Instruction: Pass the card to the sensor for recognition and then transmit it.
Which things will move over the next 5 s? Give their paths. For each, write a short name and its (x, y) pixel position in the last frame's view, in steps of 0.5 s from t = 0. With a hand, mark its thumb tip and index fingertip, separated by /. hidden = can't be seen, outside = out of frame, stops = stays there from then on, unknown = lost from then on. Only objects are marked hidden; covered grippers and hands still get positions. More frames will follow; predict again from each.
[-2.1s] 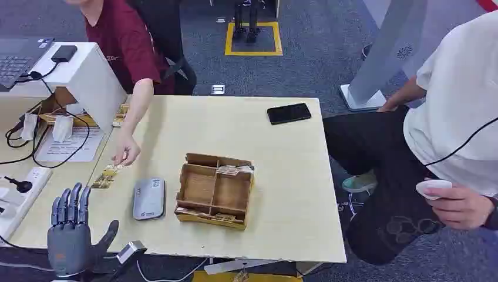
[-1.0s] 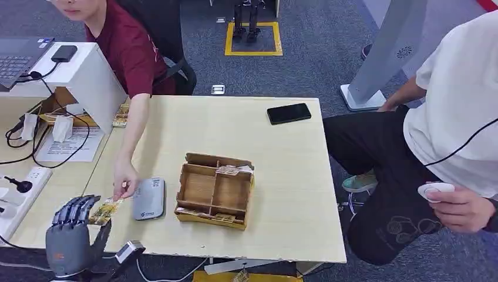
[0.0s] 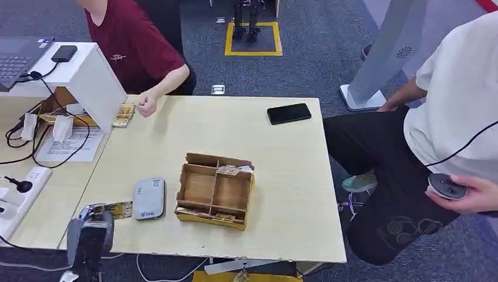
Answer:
yellow printed card: (117, 210) (125, 206) (128, 190) (141, 192) (142, 196) (142, 198) (133, 193) (114, 179) (103, 164) (108, 148) (112, 132)
robot hand: (107, 213)/(103, 206) (114, 208)/(109, 203) (121, 193)/(114, 189) (135, 192)/(128, 189) (137, 195)/(130, 191) (135, 196)/(129, 192) (126, 194)/(119, 189) (105, 184)/(99, 181) (93, 172)/(82, 165) (98, 162)/(77, 146) (102, 152)/(71, 128)
human hand (person in maroon shirt) on the left: (138, 104)/(142, 107) (111, 54)/(112, 58) (90, 26)/(87, 30) (93, 21)/(89, 25) (91, 23)/(88, 27) (89, 27)/(85, 31) (87, 32)/(83, 35) (106, 53)/(101, 57) (132, 87)/(127, 92) (129, 99)/(126, 106) (126, 112)/(126, 121)
human hand with watch (person in white shirt) on the right: (451, 177)/(426, 192) (422, 168)/(401, 184) (395, 165)/(377, 181) (384, 171)/(370, 188) (382, 180)/(370, 198) (397, 181)/(379, 197) (423, 178)/(396, 189) (417, 165)/(395, 173) (388, 149)/(377, 160) (388, 156)/(379, 168) (388, 162)/(382, 177)

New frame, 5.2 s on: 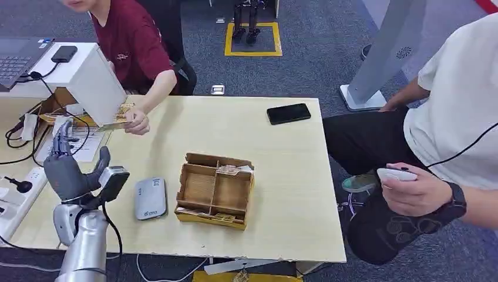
yellow printed card: (114, 126) (123, 119) (132, 112) stops
robot hand: (104, 148)/(69, 120) (71, 169)/(38, 150) (37, 189)/(6, 179) (96, 208)/(39, 173) (174, 234)/(161, 194) (196, 240)/(200, 203) (203, 239)/(211, 204) (200, 233)/(207, 198) (197, 229)/(200, 192) stops
human hand (person in maroon shirt) on the left: (124, 117)/(126, 126) (119, 84)/(119, 90) (114, 51)/(111, 54) (79, 30)/(75, 32) (70, 30)/(66, 34) (70, 31)/(65, 35) (70, 31)/(66, 35) (72, 30)/(67, 33) (73, 30)/(68, 35) (74, 31)/(70, 38) (71, 35)/(66, 40)
human hand with watch (person in white shirt) on the right: (388, 165)/(383, 180) (439, 166)/(429, 177) (490, 166)/(475, 174) (441, 134)/(427, 136) (416, 127)/(404, 128) (408, 127)/(394, 129) (403, 128)/(389, 131) (404, 128)/(390, 131) (405, 125)/(392, 127) (402, 126)/(388, 129) (400, 128)/(385, 131)

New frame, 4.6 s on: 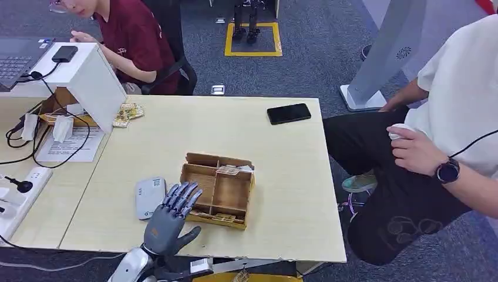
robot hand: (199, 228)/(202, 191) (199, 227)/(201, 189) (194, 221)/(197, 192) (188, 214)/(190, 198) (185, 210)/(186, 198) (188, 213)/(186, 188) (191, 215)/(185, 178) (191, 215)/(186, 178) (188, 217)/(190, 181) stops
human hand (person in maroon shirt) on the left: (74, 31)/(71, 39) (70, 36)/(65, 40) (68, 38)/(63, 41) (68, 39)/(63, 41) (68, 39)/(63, 41) (68, 39)/(63, 41) (68, 39)/(63, 41) (87, 40)/(83, 43) (126, 48)/(125, 54) (143, 96)/(147, 103) (182, 147)/(196, 150)
human hand with watch (person in white shirt) on the right: (402, 126)/(387, 129) (399, 128)/(385, 131) (399, 130)/(384, 133) (400, 132)/(386, 136) (400, 134)/(387, 138) (401, 133)/(388, 137) (402, 132)/(388, 136) (400, 131)/(386, 134) (397, 133)/(383, 137) (395, 136)/(381, 140) (395, 137)/(381, 141)

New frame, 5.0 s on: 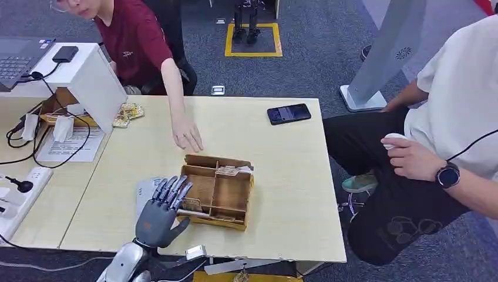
tan patterned card: (190, 205) (191, 206) (190, 207) (187, 208) (184, 210) (182, 209) (177, 204) (145, 172) (121, 158) (117, 155) (130, 139)
robot hand: (188, 219)/(191, 184) (187, 221)/(190, 185) (184, 213)/(188, 196) (181, 208)/(184, 201) (178, 205)/(184, 198) (176, 202)/(184, 196) (171, 196)/(179, 189) (135, 165)/(144, 160) (109, 152)/(117, 147) (105, 149)/(113, 146) (107, 159)/(89, 129)
human hand (person in maroon shirt) on the left: (182, 147)/(196, 150) (178, 148)/(186, 156) (178, 146)/(186, 156) (177, 145)/(187, 157) (178, 145)/(187, 158) (175, 150)/(186, 155) (158, 150)/(173, 154) (143, 146)/(171, 157) (117, 144)/(137, 162) (115, 148)/(127, 165) (126, 132)/(138, 145)
human hand with watch (person in white shirt) on the right: (395, 137)/(381, 141) (397, 138)/(384, 143) (400, 136)/(387, 140) (414, 125)/(402, 127) (429, 116)/(416, 117) (423, 120)/(409, 123) (410, 133)/(394, 139) (405, 149)/(387, 156) (403, 153)/(385, 160) (404, 160)/(386, 165) (477, 238)/(468, 246)

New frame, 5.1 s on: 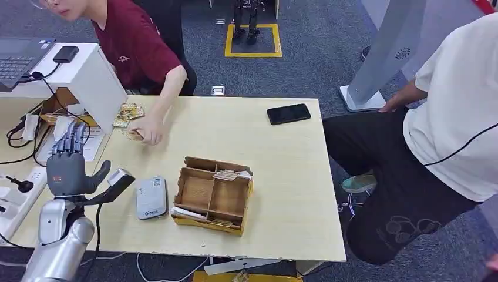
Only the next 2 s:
tan patterned card: (133, 135) (132, 107) (131, 109) (131, 109) (127, 111)
human hand (person in maroon shirt) on the left: (128, 128)/(141, 140) (126, 98)/(142, 109) (129, 102)/(139, 110) (131, 103)/(140, 112) (123, 104)/(128, 113)
human hand with watch (person in white shirt) on the right: (495, 257)/(489, 266) outside (469, 270)/(465, 280) (436, 246)/(432, 256) (412, 210)/(405, 219)
human hand without watch (person in white shirt) on the left: (380, 110)/(384, 114) (378, 110)/(383, 114) (367, 109)/(373, 113) (355, 100)/(356, 105) (350, 87)/(342, 92)

